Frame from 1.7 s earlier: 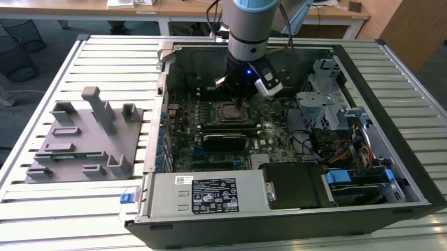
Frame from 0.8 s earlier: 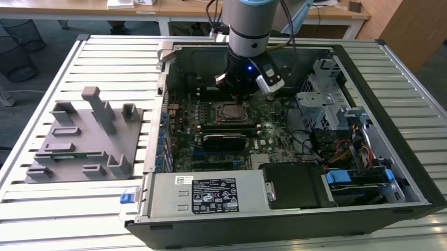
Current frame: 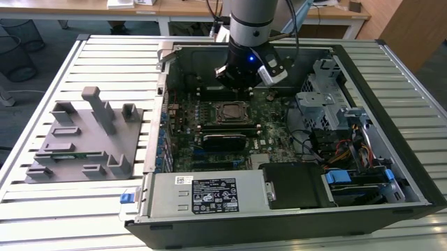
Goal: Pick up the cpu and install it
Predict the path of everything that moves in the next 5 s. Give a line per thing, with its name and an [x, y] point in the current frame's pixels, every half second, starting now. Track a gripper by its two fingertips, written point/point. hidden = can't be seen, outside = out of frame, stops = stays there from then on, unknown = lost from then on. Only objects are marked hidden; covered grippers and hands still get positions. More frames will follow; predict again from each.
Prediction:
gripper: [238, 100]/[238, 100] [238, 100]/[238, 100] [238, 101]/[238, 101] [239, 103]/[238, 103] [239, 105]/[239, 105] [240, 109]/[239, 109] [240, 113]/[240, 113] [238, 114]/[238, 114] [235, 116]/[235, 116] [232, 117]/[232, 117] [228, 118]/[228, 118]

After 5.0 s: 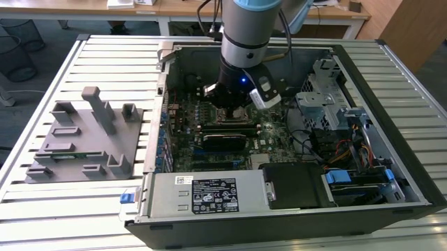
gripper: [228, 118]/[228, 118] [225, 120]/[225, 120] [222, 121]/[222, 122] [221, 124]/[221, 124] [221, 124]/[221, 124] [221, 125]/[221, 125] [221, 122]/[220, 122] [221, 125]/[221, 125] stops

